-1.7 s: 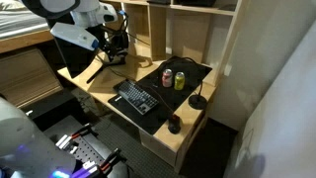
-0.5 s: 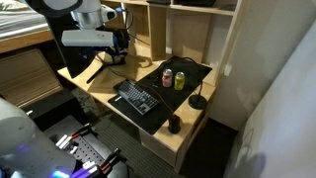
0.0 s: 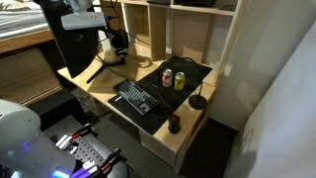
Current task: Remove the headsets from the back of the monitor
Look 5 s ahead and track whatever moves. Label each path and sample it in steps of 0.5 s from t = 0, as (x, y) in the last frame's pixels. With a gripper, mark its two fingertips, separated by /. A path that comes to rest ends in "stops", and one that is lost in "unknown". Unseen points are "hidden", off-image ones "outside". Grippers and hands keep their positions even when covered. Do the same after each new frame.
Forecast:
gripper: (107, 37)/(89, 39) (108, 34)/(90, 37) (110, 27)/(94, 29) (112, 24)/(96, 26) (115, 25)/(101, 27) (121, 29)/(107, 30) (130, 37)/(118, 38) (130, 35)/(118, 35) (129, 35)/(117, 34) (130, 35)/(118, 34) (129, 31)/(117, 30)

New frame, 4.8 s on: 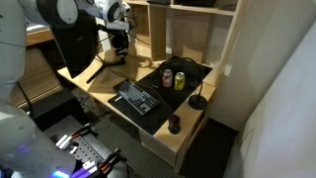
black and white headset: (120, 43) (120, 43) (120, 43) (120, 43) (120, 43) (120, 43) (120, 43) (120, 43) (121, 42) (122, 34) (124, 27)
gripper: (129, 32)/(117, 31) (129, 31)/(117, 30) (127, 30)/(116, 29) (130, 25)/(118, 25) (125, 7)/(112, 9) (127, 30)/(115, 30) (131, 36)/(120, 37) (131, 37)/(122, 38) (131, 38)/(127, 38) (130, 37)/(128, 37) (131, 24)/(128, 24)

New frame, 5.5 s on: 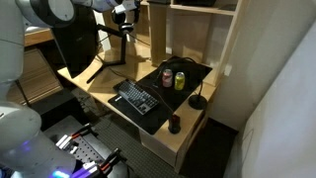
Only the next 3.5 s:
black and white headset: (126, 20) (132, 26) (135, 45) (135, 52) (140, 63) (142, 65) (143, 67) (143, 68)
gripper: (140, 11)/(137, 11) (147, 19)/(144, 20) (147, 45)/(145, 45) (146, 53)/(144, 53) (151, 65)/(149, 65) (149, 68)/(148, 67) (151, 67)/(145, 66) (151, 53)/(143, 52)

